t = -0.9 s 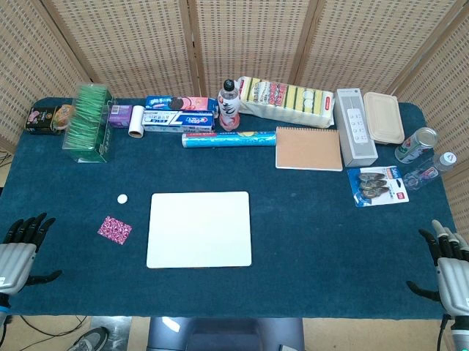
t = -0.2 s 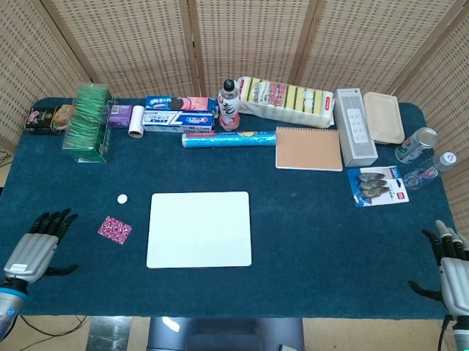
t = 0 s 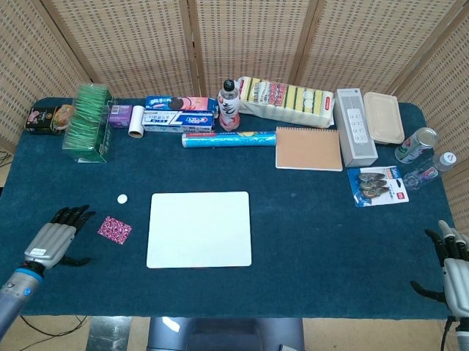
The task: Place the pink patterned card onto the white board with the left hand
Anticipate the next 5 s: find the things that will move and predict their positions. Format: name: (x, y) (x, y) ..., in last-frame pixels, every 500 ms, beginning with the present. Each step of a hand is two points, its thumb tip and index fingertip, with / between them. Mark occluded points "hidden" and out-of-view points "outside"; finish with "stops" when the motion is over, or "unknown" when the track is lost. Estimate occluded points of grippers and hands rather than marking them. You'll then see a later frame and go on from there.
pink patterned card: (114, 230) (114, 230) (114, 230) (114, 230) (114, 230) (114, 226) (124, 221) (159, 217) (180, 223) (189, 226) (189, 226)
left robot hand: (91, 260)/(95, 212) (100, 247)/(105, 216) (106, 245)/(112, 217) (111, 244)/(118, 216) (114, 243)/(121, 217) (112, 238)/(119, 214) (122, 232)/(128, 209) (156, 229)/(163, 204) (178, 238)/(189, 202) (172, 230)/(182, 189) (138, 216)/(142, 175)

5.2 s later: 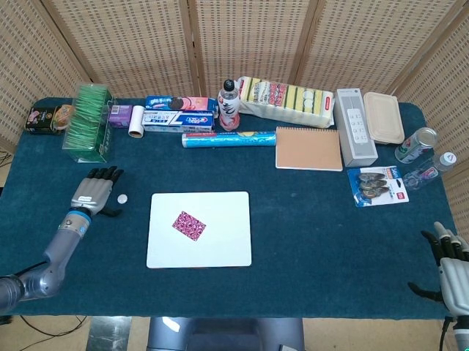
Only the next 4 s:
small white round magnet: (122, 199) (122, 199) (122, 199) (122, 199) (122, 200) (130, 203) (162, 218) (182, 226) (186, 226)
left robot hand: (122, 211)/(122, 171) (124, 211)/(124, 187) (125, 208)/(124, 188) (124, 207)/(122, 192) (125, 207)/(121, 194) (131, 209)/(129, 195) (163, 225)/(163, 209) (183, 233)/(184, 218) (188, 233)/(193, 206)

